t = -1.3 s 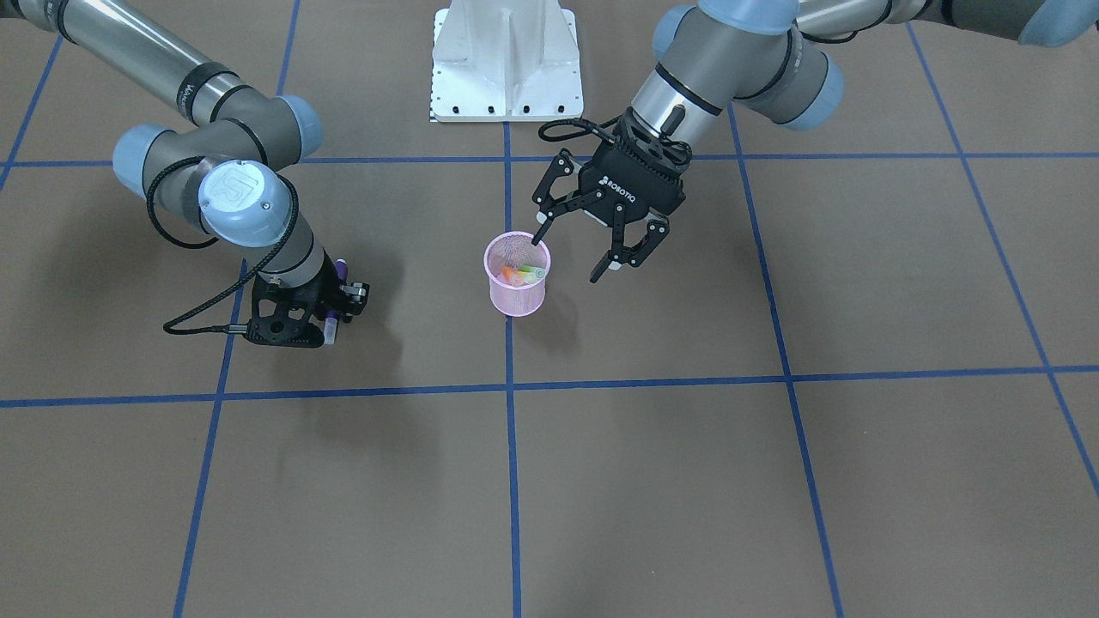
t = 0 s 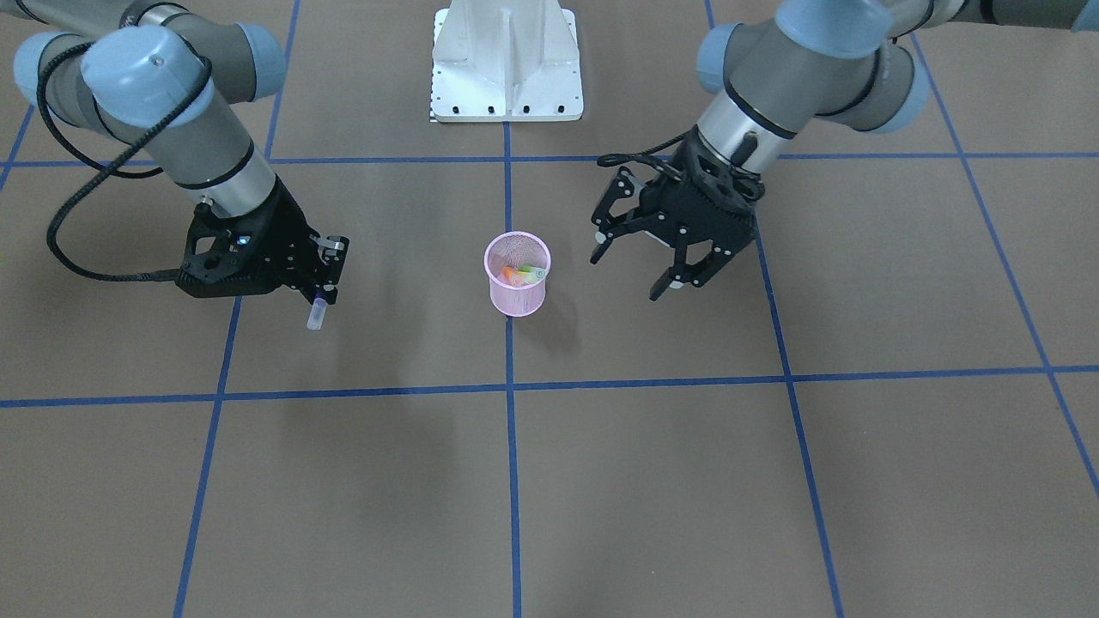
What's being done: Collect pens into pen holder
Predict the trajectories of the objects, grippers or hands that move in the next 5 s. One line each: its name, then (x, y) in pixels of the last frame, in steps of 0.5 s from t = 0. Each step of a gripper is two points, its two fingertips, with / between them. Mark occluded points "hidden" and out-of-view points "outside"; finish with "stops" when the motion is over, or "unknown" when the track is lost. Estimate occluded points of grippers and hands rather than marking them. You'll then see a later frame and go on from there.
purple pen with clear cap: (325, 292) (356, 280) (392, 270) (438, 267) (484, 264) (520, 262) (517, 268) stops
robot's left gripper: (648, 295)/(594, 261) (769, 303)/(699, 276) (876, 321)/(806, 300) (926, 342)/(854, 323) (933, 350)/(861, 333) (933, 351)/(862, 335) (933, 352)/(862, 336) (933, 353)/(862, 337) (960, 357)/(887, 340) (1053, 351)/(975, 333) outside/(1022, 346)
robot's right gripper: (332, 300)/(320, 301) (348, 284)/(335, 288) (417, 265)/(404, 272) (472, 250)/(461, 258) (507, 260)/(496, 268) (533, 270)/(522, 278) (536, 271)/(525, 278) (548, 260)/(514, 283) (518, 244)/(454, 280) (330, 275)/(250, 295) (140, 317)/(53, 313)

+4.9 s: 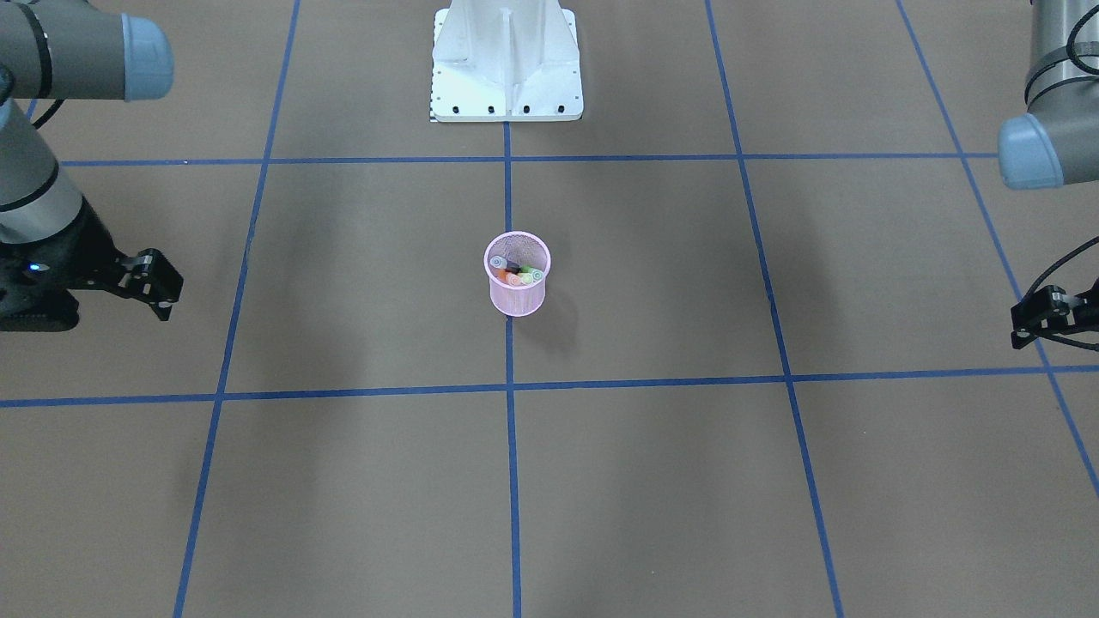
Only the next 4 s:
robot's left gripper: (1097, 356)/(1017, 343) outside/(1041, 345) outside outside outside outside stops
robot's right gripper: (167, 311)/(82, 310) (54, 316)/outside outside outside outside outside outside outside outside

